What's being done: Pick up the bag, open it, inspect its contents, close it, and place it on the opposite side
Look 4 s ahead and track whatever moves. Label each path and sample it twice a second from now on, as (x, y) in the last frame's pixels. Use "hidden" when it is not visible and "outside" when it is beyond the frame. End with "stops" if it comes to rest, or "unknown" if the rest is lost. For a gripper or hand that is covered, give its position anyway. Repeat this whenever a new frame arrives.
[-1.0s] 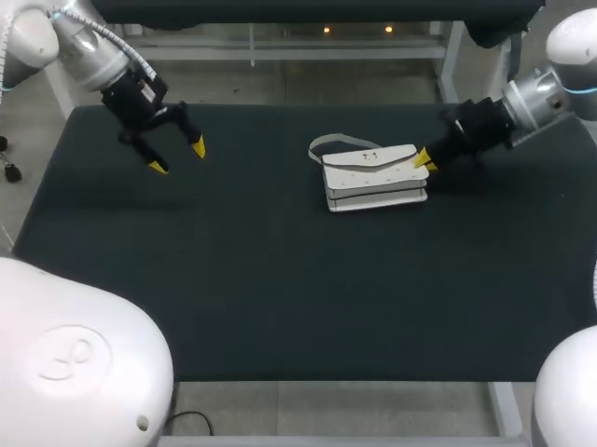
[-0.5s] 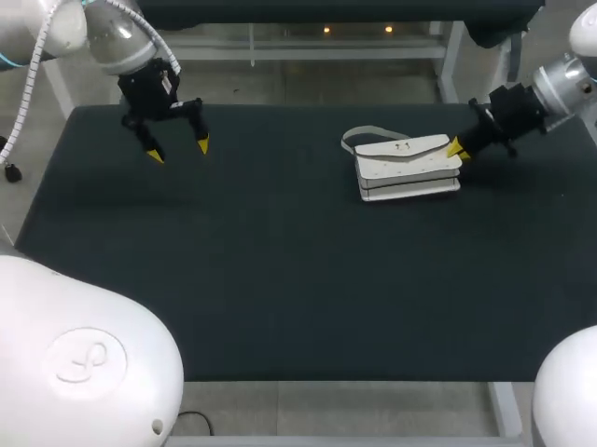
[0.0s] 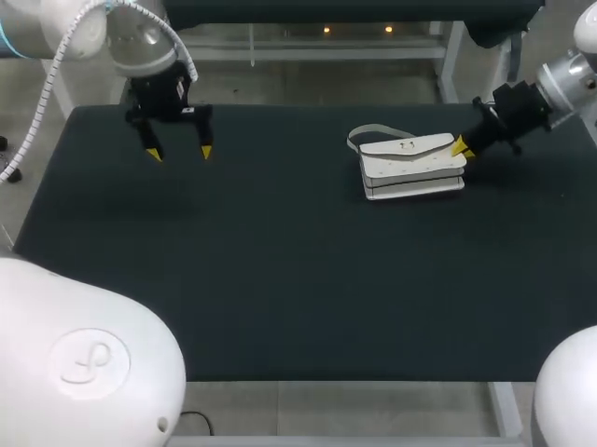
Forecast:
white handbag: (411, 165) (443, 154) (470, 146) (481, 145) (483, 147) (482, 147) (505, 138) (527, 133) (536, 130)
robot's right gripper: (460, 154) (487, 144) (519, 134) (531, 137) (529, 141) (530, 148) (551, 139) (574, 136) (585, 131)

